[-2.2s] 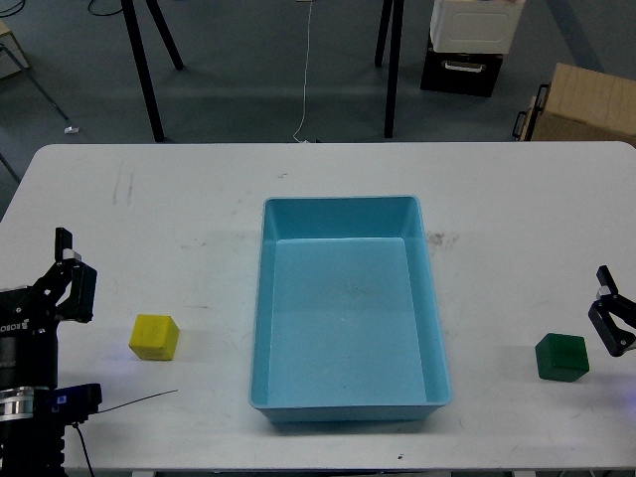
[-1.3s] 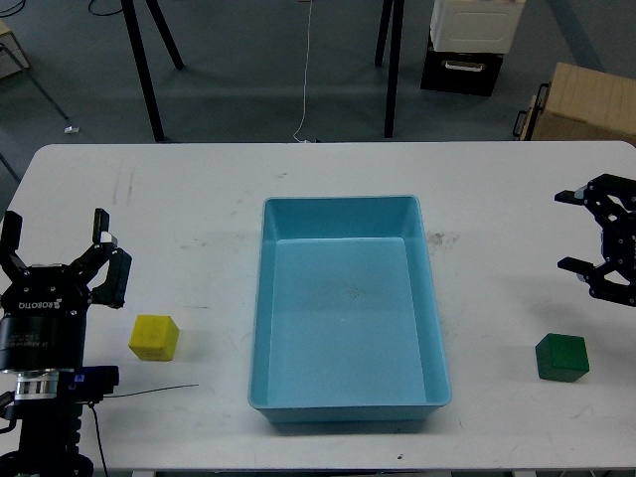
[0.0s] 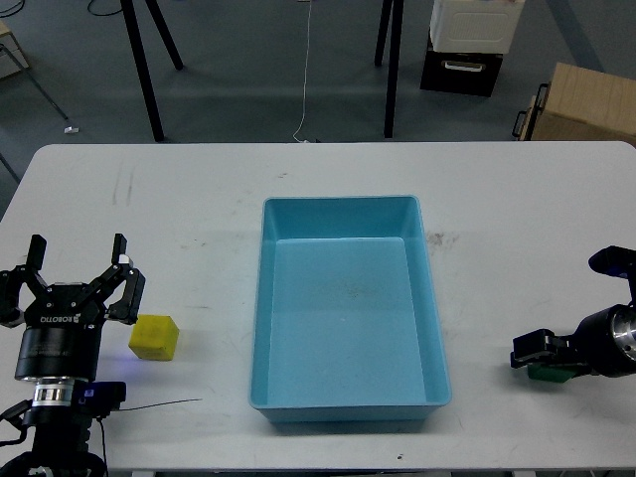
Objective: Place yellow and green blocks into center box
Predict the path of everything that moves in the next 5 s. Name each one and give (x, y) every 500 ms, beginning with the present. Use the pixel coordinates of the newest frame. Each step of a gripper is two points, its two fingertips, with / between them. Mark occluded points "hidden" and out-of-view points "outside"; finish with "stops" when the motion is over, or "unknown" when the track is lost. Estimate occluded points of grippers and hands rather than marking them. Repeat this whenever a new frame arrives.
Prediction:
green block: (554, 359) (456, 297) (379, 290) (353, 322) (337, 328) stops
robot's left gripper: (48, 237)/(123, 238) (51, 240)/(125, 240) (62, 239)/(135, 241) (71, 242)/(143, 244) (72, 229)/(145, 233) (73, 201)/(147, 207) (71, 200)/(145, 207) (68, 194)/(143, 202) (19, 189)/(99, 193) outside (121, 46)/(129, 118)
robot's right gripper: (528, 362)/(542, 365) (516, 295)/(516, 295) (360, 307)/(367, 305) (315, 304)/(369, 300) outside/(475, 72) outside outside outside outside outside outside

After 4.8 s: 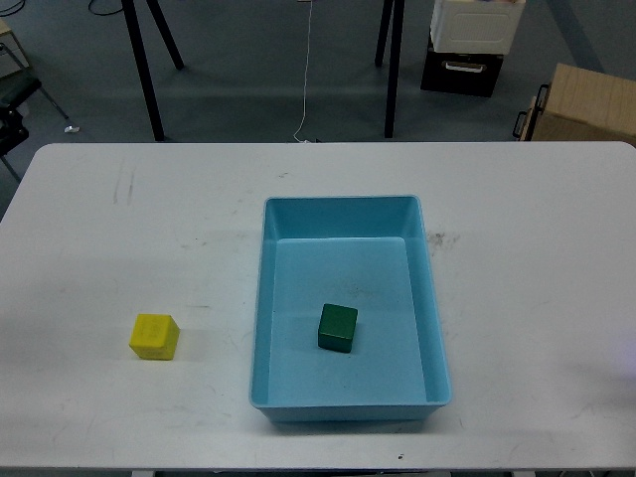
yellow block: (154, 337) (154, 337) (154, 337) (154, 337) (159, 312) (287, 260) (345, 312) (361, 342) (389, 386) stops
robot's left gripper: outside/(52, 86) (203, 190)/(157, 209) (172, 325)/(120, 320) (171, 337)/(120, 331) (152, 326)/(152, 326) (279, 216)/(279, 216) (367, 328)/(339, 307) (375, 319)/(331, 293) (431, 136)/(378, 152) outside outside/(55, 191)
robot's right gripper: outside outside outside outside/(634, 244) outside/(632, 246) outside/(634, 248) outside/(633, 251) outside/(631, 255) outside outside outside/(607, 255)

